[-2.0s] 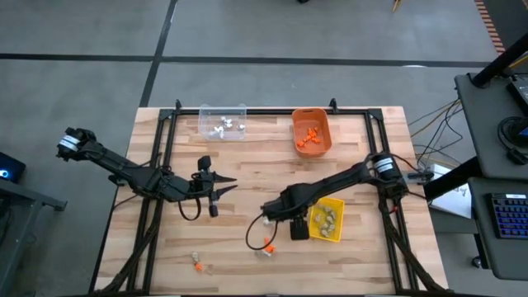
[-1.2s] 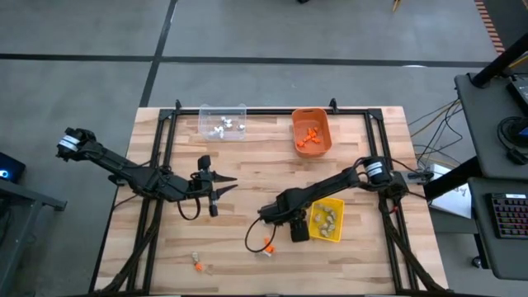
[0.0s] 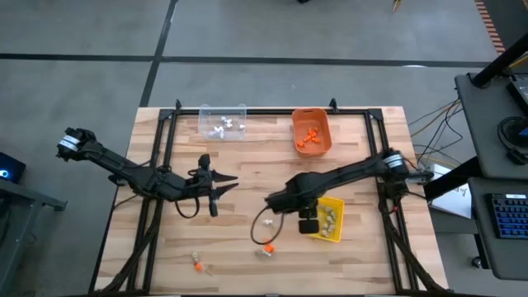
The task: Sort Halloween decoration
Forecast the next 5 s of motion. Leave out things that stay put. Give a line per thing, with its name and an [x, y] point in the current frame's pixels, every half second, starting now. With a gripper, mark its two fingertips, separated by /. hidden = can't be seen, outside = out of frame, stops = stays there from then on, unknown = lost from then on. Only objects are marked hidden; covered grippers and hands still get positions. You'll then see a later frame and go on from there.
robot's left gripper: [238, 179]/[238, 183] [238, 179]/[239, 183] [239, 177]/[240, 181] [245, 185]/[246, 189] [258, 206]/[258, 210] [268, 215]/[268, 221] [267, 215]/[268, 225] [270, 221]/[270, 230] [269, 223]/[269, 224] [261, 198]/[261, 199] [234, 142]/[234, 142]
robot's right gripper: [309, 211]/[308, 207] [321, 211]/[322, 206] [316, 209]/[317, 200] [287, 204]/[285, 194] [289, 216]/[288, 208] [295, 223]/[295, 215] [293, 223]/[293, 215] stops

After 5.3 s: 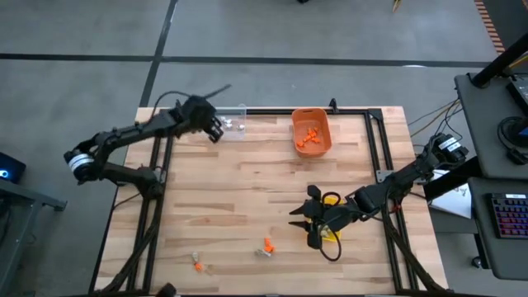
robot's left gripper: [214, 120]/[215, 120] [212, 118]/[212, 118] [213, 124]/[214, 124] [214, 122]/[215, 125] [214, 120]/[216, 124] [227, 123]/[230, 126] [230, 157]/[231, 162] [232, 197]/[232, 202] [247, 217]/[247, 222] [264, 231]/[263, 236] [267, 236]/[265, 241]
robot's right gripper: [289, 223]/[290, 215] [289, 219]/[290, 212] [289, 219]/[290, 212] [289, 219]/[290, 212] [289, 220]/[290, 212] [289, 220]/[290, 212] [289, 220]/[290, 212] [288, 216]/[289, 208] [285, 216]/[286, 209] [287, 224]/[287, 217] [296, 242]/[295, 235]

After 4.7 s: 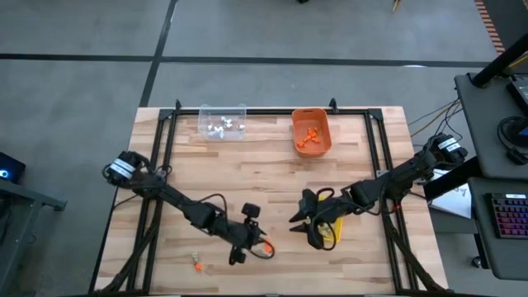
small orange pumpkin: [266, 241] [266, 241] [266, 241] [266, 241] [266, 241] [267, 241] [268, 240] [269, 235] [267, 216] [265, 200] [271, 202]
robot's left gripper: [266, 235]/[265, 241] [270, 236]/[267, 242] [268, 230]/[265, 239] [269, 231]/[265, 239] [271, 235]/[267, 242] [270, 236]/[266, 242] [268, 235]/[267, 238] [267, 236]/[267, 237] [268, 215]/[268, 215] [264, 200]/[264, 200] [270, 202]/[270, 202]
robot's right gripper: [290, 229]/[289, 222] [297, 243]/[296, 235] [295, 239]/[294, 232] [294, 238]/[293, 231] [294, 238]/[293, 231] [294, 237]/[293, 229] [293, 235]/[292, 228] [293, 235]/[292, 228] [287, 226]/[286, 218] [275, 207]/[277, 200] [271, 208]/[273, 200]

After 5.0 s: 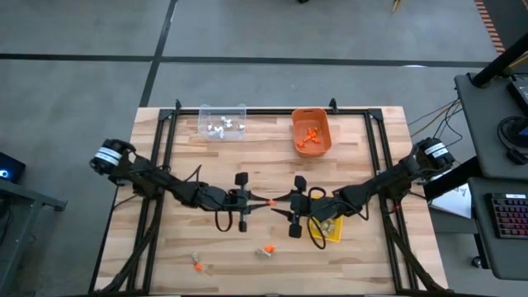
small orange pumpkin: [271, 202] [273, 203] [272, 202] hidden hidden hidden hidden hidden hidden [304, 125] [304, 125]
robot's left gripper: [270, 202]/[270, 202] [271, 203]/[271, 203] [270, 199]/[270, 209] [269, 198]/[269, 210] [269, 198]/[269, 210] [268, 198]/[268, 209] [268, 198]/[268, 209] [264, 200]/[264, 211] [258, 214]/[258, 225] [227, 228]/[231, 237] [199, 251]/[206, 257]
robot's right gripper: [271, 208]/[273, 200] [271, 204]/[272, 201] [272, 200]/[273, 199] [286, 157]/[286, 157] [297, 124]/[298, 124] [313, 127]/[314, 126] [312, 130]/[313, 127] [309, 123]/[310, 120] [300, 142]/[301, 138] [296, 183]/[295, 179] [294, 195]/[294, 190]

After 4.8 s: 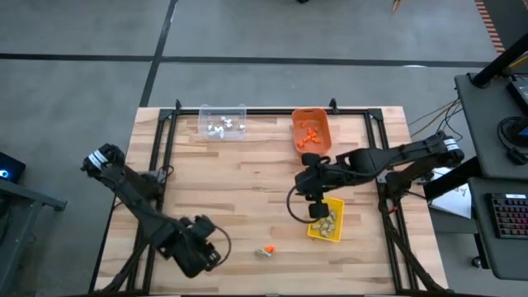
small grey skull: hidden hidden hidden hidden hidden hidden [247, 224] [267, 219] [295, 214] [311, 212] hidden
robot's left gripper: [207, 242]/[213, 250] [190, 255]/[197, 260] [190, 256]/[198, 260] [191, 254]/[199, 258] [193, 255]/[199, 258] [199, 250]/[202, 252] [232, 232]/[234, 235] [265, 213]/[267, 218] [297, 210]/[298, 214] [312, 204]/[312, 208] [320, 211]/[321, 216]
robot's right gripper: [296, 193]/[296, 189] [293, 196]/[292, 191] [293, 196]/[292, 191] [293, 196]/[292, 191] [294, 196]/[293, 192] [294, 196]/[293, 192] [296, 198]/[295, 193] [308, 207]/[307, 202] [315, 220]/[312, 215] [309, 225]/[307, 220] [308, 232]/[305, 228]

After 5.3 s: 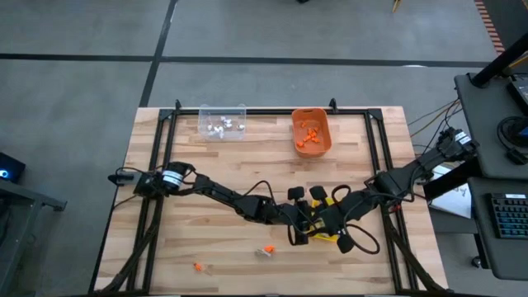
robot's left gripper: [320, 210]/[321, 218] [316, 210]/[317, 222] [283, 205]/[285, 216] [254, 211]/[256, 220] [232, 228]/[234, 237] [236, 239]/[237, 249] [240, 238]/[241, 248] [242, 241]/[244, 251] [244, 238]/[245, 248] stops
robot's right gripper: [307, 235]/[305, 230] [307, 235]/[305, 231] [302, 235]/[300, 230] [295, 232]/[293, 227] [284, 230]/[283, 225] [276, 228]/[276, 224] [277, 249]/[275, 245] [274, 252]/[272, 246] [274, 254]/[271, 245] [270, 255]/[267, 247] [268, 251]/[266, 246]

